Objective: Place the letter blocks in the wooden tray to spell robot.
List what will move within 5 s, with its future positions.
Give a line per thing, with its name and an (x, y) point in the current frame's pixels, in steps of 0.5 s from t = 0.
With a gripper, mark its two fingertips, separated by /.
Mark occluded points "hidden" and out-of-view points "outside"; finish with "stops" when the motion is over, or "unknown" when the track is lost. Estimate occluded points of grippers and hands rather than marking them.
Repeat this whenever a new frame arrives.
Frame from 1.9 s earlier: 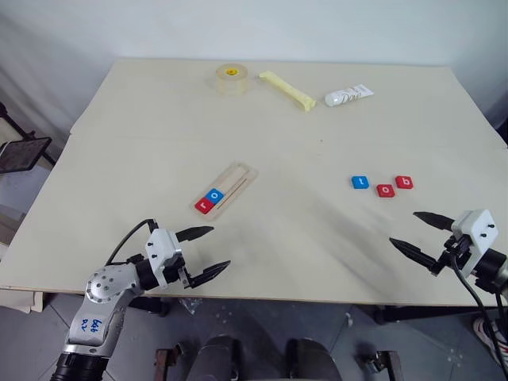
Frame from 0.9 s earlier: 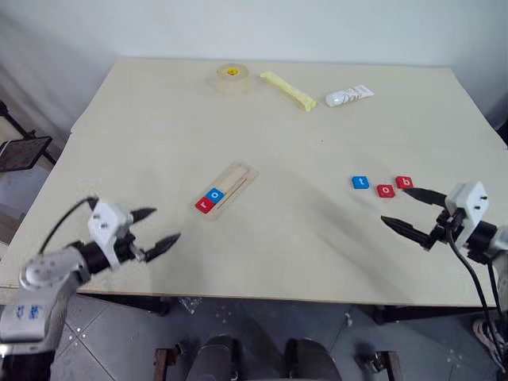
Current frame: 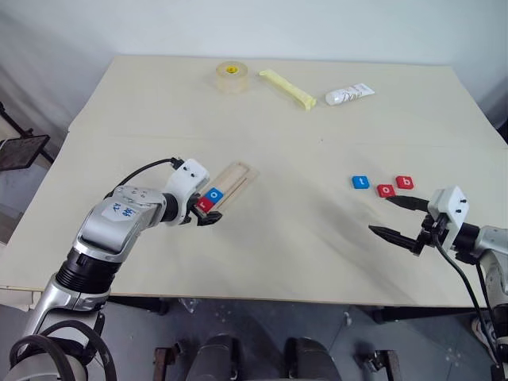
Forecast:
wooden tray: (225, 190) (229, 190) (229, 190) (229, 190) (255, 188) (307, 216) (330, 237) stops
red letter r block: (205, 205) (207, 201) (207, 201) (207, 201) (228, 196) (275, 215) (297, 230) stops
blue letter o block: (214, 195) (217, 193) (217, 193) (217, 193) (242, 190) (291, 214) (314, 231) stops
left gripper: (200, 195)/(222, 215) (203, 191)/(225, 211) (204, 193)/(224, 210) (205, 194)/(223, 210) (226, 190)/(241, 209) (275, 208)/(283, 232) (298, 223)/(302, 248) (299, 222)/(303, 248) (288, 150)/(294, 191) (258, 195)/(257, 237) (243, 212)/(240, 254)
right gripper: (385, 198)/(368, 226) (385, 200)/(367, 228) (386, 198)/(368, 226) (387, 196)/(368, 224) (390, 194)/(371, 223) (410, 211)/(392, 243) (433, 227)/(410, 259) (437, 220)/(410, 252) (437, 202)/(407, 228) (451, 204)/(417, 223) (458, 206)/(422, 222)

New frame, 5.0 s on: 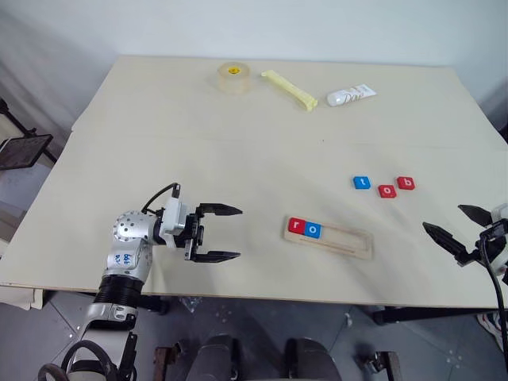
red letter b block: (406, 183) (401, 181) (401, 181) (396, 179) (398, 184) (408, 198) (407, 226) (401, 236) (399, 236) (400, 236) (396, 227)
left gripper: (243, 212)/(240, 254) (239, 219)/(237, 263) (232, 226)/(232, 271) (231, 226)/(233, 271) (230, 224)/(232, 269) (228, 221)/(230, 264) (232, 219)/(232, 260) (233, 218)/(233, 259) (235, 220)/(234, 262) stops
right gripper: (458, 206)/(422, 222) (457, 193)/(421, 210) (418, 162)/(383, 172) (410, 169)/(384, 176) (408, 180)/(388, 184) (418, 196)/(399, 200) (416, 225)/(397, 227) (417, 236)/(385, 238) (418, 226)/(398, 251) (400, 223)/(394, 249) (393, 217)/(390, 235)

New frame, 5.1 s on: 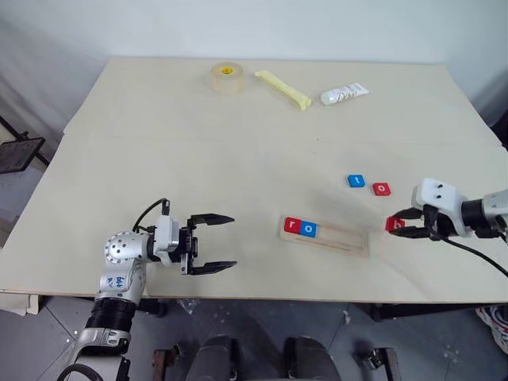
red letter b block: (395, 225) (347, 224) (330, 228) (325, 233) (326, 233) (325, 233) (325, 232) (326, 231) (326, 232) (328, 233) (330, 233)
right gripper: (393, 216)/(389, 232) (345, 215)/(341, 232) (327, 218)/(323, 235) (321, 217)/(316, 250) (324, 229)/(320, 250) (325, 240)/(324, 245) (323, 239)/(321, 244) (329, 235)/(327, 239) (344, 230)/(342, 234) (354, 225)/(352, 229) (390, 221)/(377, 234)

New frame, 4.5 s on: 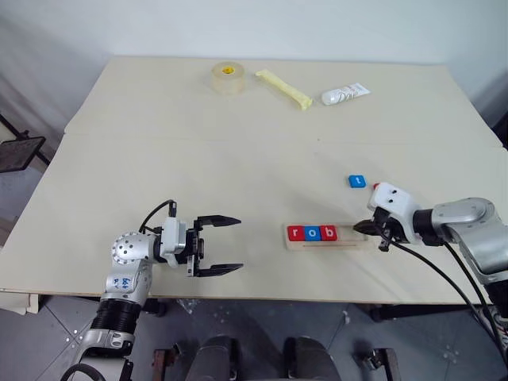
red letter o block: (383, 190) (385, 190) (387, 191) (385, 190) (387, 191) (387, 191) (384, 190) (381, 189) (383, 188) (394, 214) (392, 228)
left gripper: (241, 221)/(244, 265) (239, 220)/(241, 263) (238, 219)/(238, 260) (237, 214)/(236, 255) (236, 215)/(235, 255) (237, 217)/(237, 257) (238, 225)/(238, 268) stops
right gripper: (354, 225)/(352, 229) (390, 221)/(377, 234) (427, 217)/(402, 239) (462, 227)/(433, 248) (462, 225)/(432, 244) (425, 195)/(396, 209) (398, 184)/(369, 191) (395, 186)/(366, 190) (392, 186)/(374, 189) (402, 213)/(383, 215) (407, 229)/(376, 229)

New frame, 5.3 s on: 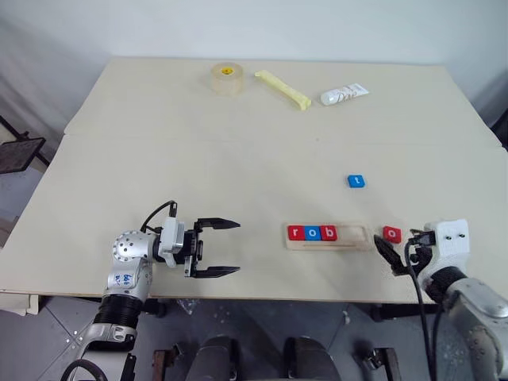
red letter o block: (391, 234) (391, 233) (392, 235) (391, 235) (375, 227) (359, 225) (348, 232) stops
right gripper: (410, 230)/(374, 235) (403, 218)/(387, 248) (396, 218)/(386, 248) (392, 224)/(385, 245) (376, 218)/(372, 235) (359, 215)/(357, 236) (346, 220)/(347, 246) (361, 212)/(355, 241) (391, 203)/(374, 226) (422, 194)/(393, 210) (397, 184)/(369, 193)

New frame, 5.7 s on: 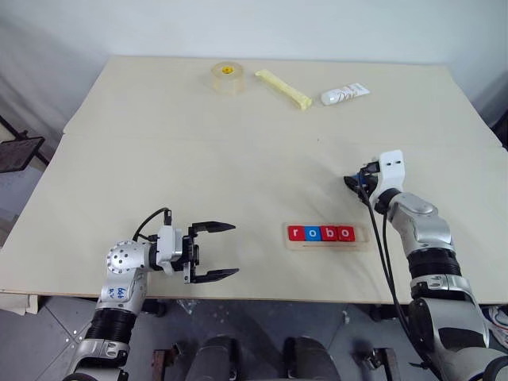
red letter r block: (296, 233) (296, 232) (294, 232) (296, 233) (296, 233) (297, 233) (296, 233) (296, 234) (298, 240) (304, 247) (308, 251)
blue letter o block: (313, 233) (312, 233) (311, 233) (312, 233) (313, 233) (313, 233) (313, 233) (313, 234) (314, 237) (318, 241) (321, 244)
blue letter t block: (358, 180) (390, 198) (403, 231) (391, 234) (391, 235) (391, 236) (387, 235) (371, 232) (361, 229) (359, 225) (360, 223)
right gripper: (367, 176)/(344, 177) (398, 193)/(373, 193) (415, 226)/(387, 225) (418, 225)/(385, 231) (408, 227)/(387, 238) (397, 229)/(389, 244) (389, 228)/(386, 245) (372, 224)/(372, 241) (360, 220)/(362, 244) (365, 212)/(364, 242) (370, 206)/(367, 239)

